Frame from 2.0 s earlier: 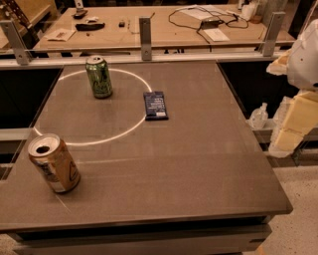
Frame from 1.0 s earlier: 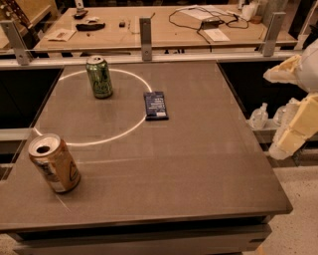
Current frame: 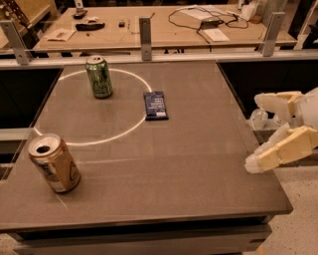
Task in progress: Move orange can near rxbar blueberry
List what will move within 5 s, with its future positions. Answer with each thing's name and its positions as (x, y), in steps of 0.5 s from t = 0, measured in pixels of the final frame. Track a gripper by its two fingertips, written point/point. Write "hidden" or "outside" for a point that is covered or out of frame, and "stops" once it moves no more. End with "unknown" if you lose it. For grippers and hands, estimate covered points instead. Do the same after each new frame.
robot gripper: (248, 167)/(256, 99) (230, 166)/(242, 98) (225, 168)/(239, 101) (192, 174)/(218, 110) (162, 176)/(198, 114) (136, 176)/(180, 115) (109, 176)/(161, 116) (86, 183)/(148, 120) (63, 190)/(134, 125) (31, 197)/(108, 127) (16, 202)/(92, 128)

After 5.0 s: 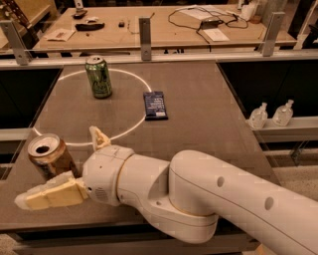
orange can: (54, 163) (54, 163) (54, 163) (39, 172) (39, 174) (42, 172) (45, 170) (53, 165) (79, 149) (99, 136) (109, 131)
robot gripper: (16, 202)/(92, 128) (9, 200)/(79, 133) (1, 198)/(65, 138) (8, 183)/(48, 148) (11, 183)/(47, 150) (14, 181)/(50, 149) (17, 178)/(52, 148) (26, 171)/(61, 144) (55, 151)/(88, 130) (78, 135)/(109, 120) (89, 129)/(120, 116)

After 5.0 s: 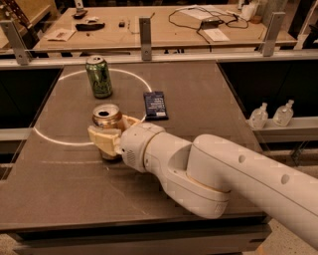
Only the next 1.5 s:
orange can: (109, 131) (133, 120) (151, 116) (161, 115)
robot gripper: (89, 129)/(120, 116) (115, 118)/(144, 106) (134, 113)/(163, 102) (145, 113)/(174, 101)

